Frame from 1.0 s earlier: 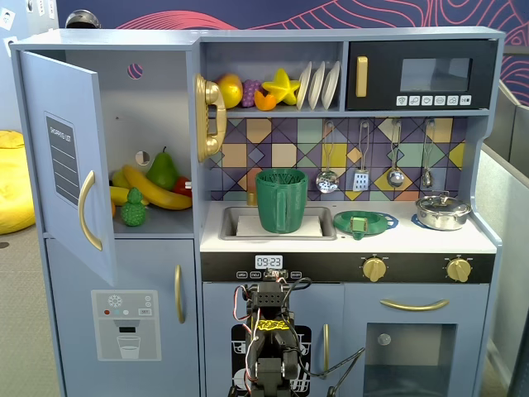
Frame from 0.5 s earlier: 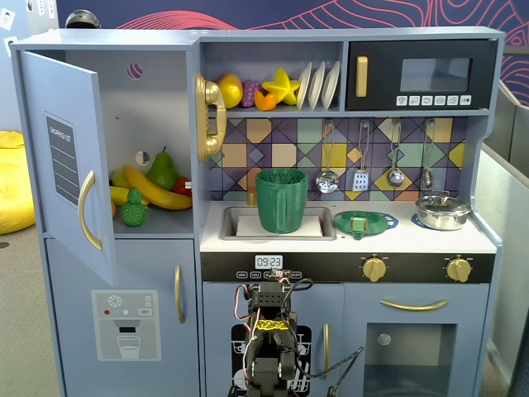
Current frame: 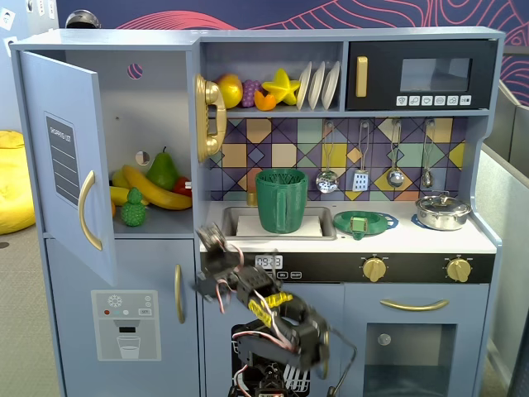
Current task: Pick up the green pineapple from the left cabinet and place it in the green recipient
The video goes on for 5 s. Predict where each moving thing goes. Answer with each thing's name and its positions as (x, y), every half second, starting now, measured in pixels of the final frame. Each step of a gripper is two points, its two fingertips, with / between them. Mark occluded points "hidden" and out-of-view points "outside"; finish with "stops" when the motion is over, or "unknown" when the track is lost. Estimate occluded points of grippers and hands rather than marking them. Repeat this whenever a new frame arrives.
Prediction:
green toy pineapple: (133, 208) (133, 208) (133, 208) (133, 208) (133, 208) (135, 207) (140, 212) (215, 187) hidden hidden hidden
gripper: (198, 276)/(199, 276) (171, 213)/(191, 207) (158, 198)/(179, 190) (148, 195)/(170, 189) (142, 197)/(164, 193) (138, 192)/(156, 189) (133, 198)/(141, 194) (213, 173)/(221, 170) (280, 133)/(288, 132) (284, 140)/(292, 140) (286, 142)/(302, 142)

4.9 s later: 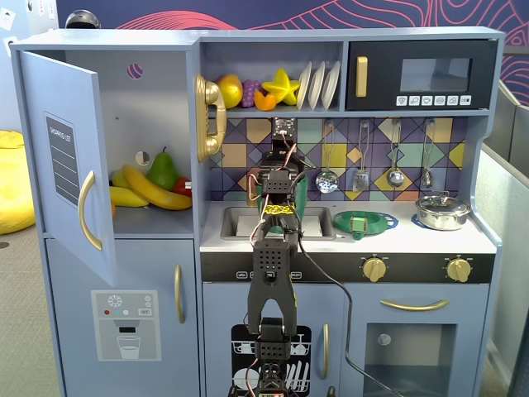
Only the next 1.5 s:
gripper: (286, 141)/(302, 141) (281, 158)/(297, 158) (276, 268)/(290, 269) (273, 335)/(277, 336)

